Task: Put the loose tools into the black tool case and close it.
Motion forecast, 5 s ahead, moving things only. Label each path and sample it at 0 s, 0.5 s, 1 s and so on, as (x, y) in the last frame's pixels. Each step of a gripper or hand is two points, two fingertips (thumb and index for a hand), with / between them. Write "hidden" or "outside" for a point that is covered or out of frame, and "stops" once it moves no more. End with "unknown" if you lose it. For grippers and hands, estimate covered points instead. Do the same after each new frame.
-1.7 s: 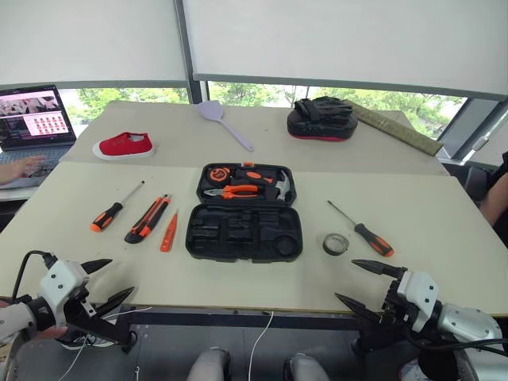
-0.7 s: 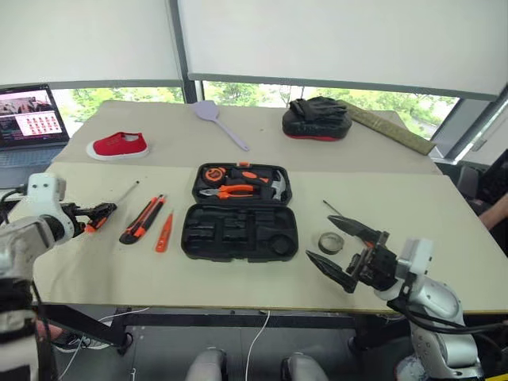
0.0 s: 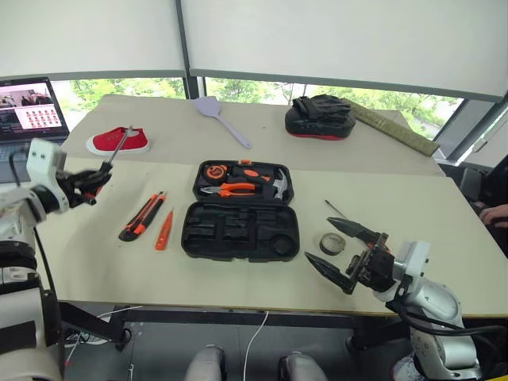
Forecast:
black and orange screwdriver: (106, 167) (185, 196) (225, 210) (227, 210) (227, 212) (227, 213) (225, 213) (224, 214) (226, 214) (223, 214) (222, 214)
black and orange screwdriver: (361, 230) (361, 230) (362, 229) (361, 229) (361, 229) (360, 230) (357, 229) (358, 228) (363, 227) (311, 219) (248, 220)
left gripper: (102, 171)/(111, 175) (180, 196)/(183, 201) (220, 207)/(220, 213) (228, 206)/(228, 211) (236, 208)/(236, 212) (231, 204)/(232, 220) (209, 206)/(214, 243) (201, 223)/(209, 261) (207, 224)/(217, 259) (192, 221)/(208, 250) (180, 217)/(200, 242)
right gripper: (326, 218)/(304, 252) (334, 219)/(314, 252) (338, 218)/(319, 251) (338, 219)/(318, 250) (340, 223)/(319, 251) (371, 235)/(346, 257) (415, 246)/(385, 262) (405, 238)/(381, 252) (381, 235)/(368, 244) (326, 221)/(320, 229) (265, 216)/(264, 224)
hand on the right: (481, 214)/(484, 224) outside outside outside outside (487, 330)/(492, 340) outside (474, 327)/(467, 337) outside (478, 326)/(474, 336) (480, 324)/(478, 334)

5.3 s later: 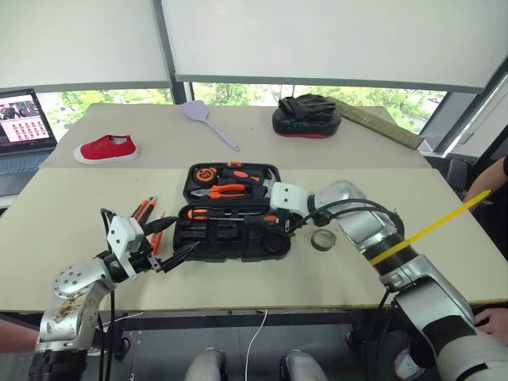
orange voltage tester pen: (157, 236) (156, 236) (156, 236) (152, 237) (149, 241) (155, 237) (159, 233) (153, 230) (181, 228) (216, 225) (215, 225)
orange and black utility knife: (134, 222) (133, 223) (132, 223) (128, 224) (125, 229) (131, 224) stops
left gripper: (179, 217)/(199, 242) (179, 220)/(200, 244) (175, 220)/(197, 244) (153, 221)/(176, 243) (58, 273)/(90, 283) (109, 254)/(141, 260) (148, 241)/(175, 242) (145, 236)/(157, 237) (174, 230)/(180, 234) (208, 224)/(207, 231) (208, 222)/(208, 231)
right gripper: (261, 216)/(260, 224) (260, 214)/(259, 226) (239, 207)/(238, 212) (233, 210)/(232, 215) (283, 213)/(269, 245) (289, 210)/(280, 248) (285, 201)/(277, 241) (286, 202)/(277, 244) (284, 200)/(277, 243) (283, 197)/(276, 239) (284, 204)/(275, 244)
hand on the right: (474, 321)/(471, 332) (471, 321)/(472, 331) (470, 321)/(465, 331) (466, 317)/(461, 328) (466, 317)/(460, 327) (472, 320)/(468, 331) (475, 327)/(475, 337) (477, 325)/(477, 336) (480, 322)/(481, 333) stops

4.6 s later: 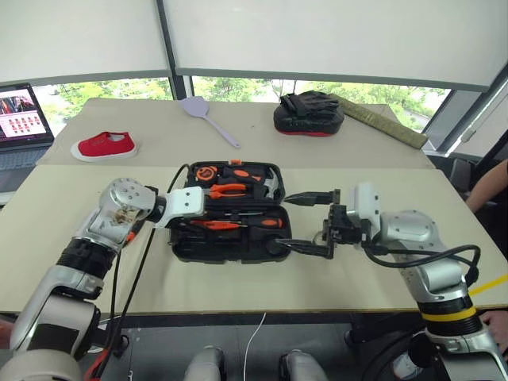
orange and black utility knife: (133, 222) (134, 222) (135, 221) (135, 221) (136, 221) (134, 221) (137, 220) (134, 222) (153, 217) (200, 225) (222, 241)
left gripper: (209, 224)/(208, 231) (208, 222)/(208, 231) (208, 220)/(208, 231) (210, 216)/(211, 226) (217, 223)/(216, 228) (124, 242)/(142, 248) (54, 243)/(90, 249) (107, 220)/(134, 228) (152, 210)/(167, 221) (198, 219)/(202, 232) (217, 236)/(218, 247)
right gripper: (283, 199)/(275, 240) (284, 205)/(276, 245) (286, 210)/(277, 249) (287, 213)/(277, 251) (287, 214)/(276, 253) (294, 214)/(282, 252) (297, 214)/(282, 252) (291, 213)/(276, 252) (292, 216)/(278, 257) (296, 223)/(285, 263) (299, 224)/(289, 264)
hand on the right: (482, 317)/(484, 330) (479, 320)/(481, 332) (477, 323)/(478, 333) (475, 323)/(476, 333) (474, 322)/(474, 333) (473, 322)/(473, 334) (473, 325)/(471, 337) (471, 325)/(466, 336) (475, 326)/(471, 337) (480, 324)/(480, 336) (483, 322)/(485, 334)

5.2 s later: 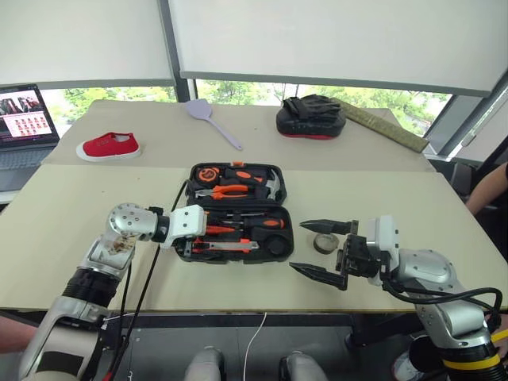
roll of dark tape: (325, 243) (327, 243) (328, 243) (326, 244) (322, 242) (327, 244) (326, 244) (290, 241) (279, 240) (277, 246) (275, 247)
left gripper: (217, 240)/(217, 252) (220, 238)/(218, 246) (225, 237)/(223, 242) (219, 229)/(221, 241) (209, 228)/(215, 258) (216, 233)/(223, 271) (219, 231)/(226, 269) (208, 236)/(217, 273) (200, 239)/(212, 276) (194, 226)/(209, 261) (157, 206)/(163, 209)
right gripper: (299, 224)/(289, 264) (299, 223)/(287, 262) (299, 225)/(287, 263) (327, 234)/(313, 269) (359, 246)/(343, 277) (333, 237)/(321, 267) (322, 247)/(318, 259) (284, 245)/(279, 254) (274, 244)/(269, 253) (271, 236)/(268, 260) (292, 205)/(290, 210)
hand on the right: (484, 322)/(486, 335) (484, 324)/(485, 336) (484, 326)/(484, 337) outside (467, 323)/(464, 333) outside outside (483, 321)/(486, 333) (486, 319)/(488, 332) (486, 319)/(488, 332) (479, 318)/(481, 330)

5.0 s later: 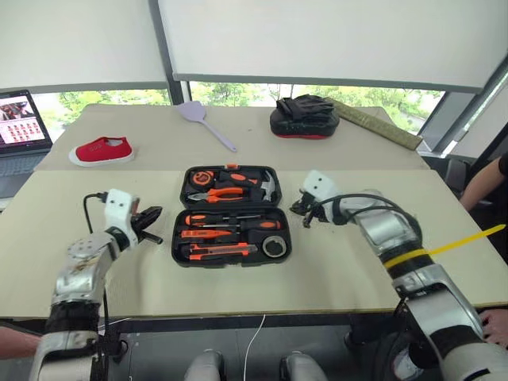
black and orange screwdriver: (216, 219) (234, 228) (246, 234) (248, 236) (247, 235) (246, 234) (244, 226) hidden hidden hidden hidden
black and orange screwdriver: (246, 225) (266, 235) (278, 243) (281, 245) (280, 245) (278, 244) (275, 237) (268, 243) hidden hidden hidden
orange voltage tester pen: (207, 234) (226, 243) (237, 251) (239, 252) (237, 252) (236, 250) (234, 243) (225, 245) hidden hidden hidden
orange and black utility knife: (221, 251) (240, 262) (251, 270) (253, 272) (251, 272) (251, 270) (247, 263) (236, 267) hidden hidden hidden
roll of dark tape: (275, 247) (296, 258) (309, 269) (311, 272) (310, 271) (308, 270) (305, 264) (294, 272) hidden hidden hidden
black tool case: (231, 217) (250, 226) (263, 233) (265, 235) (263, 235) (262, 234) (260, 219) (250, 238) (251, 255) (251, 257) (255, 255)
left gripper: (157, 206)/(163, 209) (192, 217)/(194, 220) (209, 222)/(211, 227) (194, 206)/(208, 213) (207, 201)/(216, 207) (223, 204)/(224, 208) (214, 192)/(221, 196) (187, 213)/(192, 218) (146, 226)/(164, 240) (173, 217)/(183, 226) (205, 222)/(206, 226)
right gripper: (292, 205)/(290, 210) (303, 217)/(302, 221) (315, 225)/(313, 230) (318, 220)/(316, 225) (308, 211)/(307, 216) (305, 207)/(305, 211) (312, 195)/(311, 199) (316, 217)/(314, 224) (342, 247)/(334, 262) (328, 287)/(324, 297) (299, 291)/(298, 294)
hand on the right: (479, 318)/(481, 330) (481, 325)/(486, 336) (485, 323)/(490, 334) outside outside (473, 324)/(477, 332) (471, 322)/(472, 331) (477, 314)/(479, 327) (483, 316)/(486, 329) (477, 321)/(481, 332) (471, 329)/(474, 338)

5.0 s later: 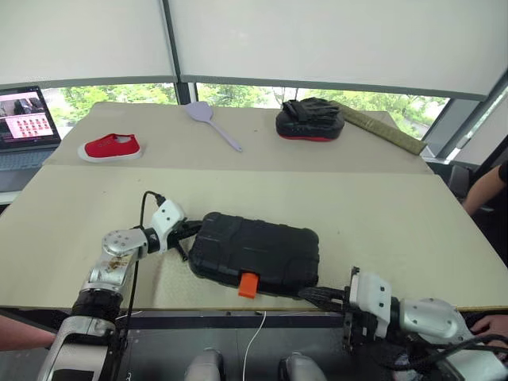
black tool case: (255, 255) (258, 238) (260, 228) (265, 230) (271, 233) (268, 233) (264, 235) (262, 234) (259, 235) stops
left gripper: (205, 222)/(206, 226) (193, 226)/(195, 229) (191, 197)/(194, 199) (216, 211)/(217, 215) (204, 231)/(205, 234) (274, 225)/(274, 228) (288, 222)/(288, 224) (285, 220)/(285, 223) (281, 222)/(281, 224) stops
right gripper: (299, 291)/(298, 294) (303, 267)/(302, 270) (305, 260)/(303, 263) (302, 249)/(301, 253) (319, 252)/(317, 255) (316, 247)/(314, 251) (308, 255)/(306, 258) (299, 251)/(297, 254) (297, 253)/(296, 256) (297, 254)/(296, 257) (292, 254)/(291, 257)
hand on the right: (471, 329)/(474, 338) (477, 327)/(478, 339) (481, 325)/(481, 340) (471, 327)/(470, 339) (477, 326)/(477, 338) (474, 322)/(476, 334) (468, 322)/(469, 332) (465, 321)/(462, 332) (464, 320)/(462, 330) (466, 318)/(467, 329) (464, 319)/(463, 329)

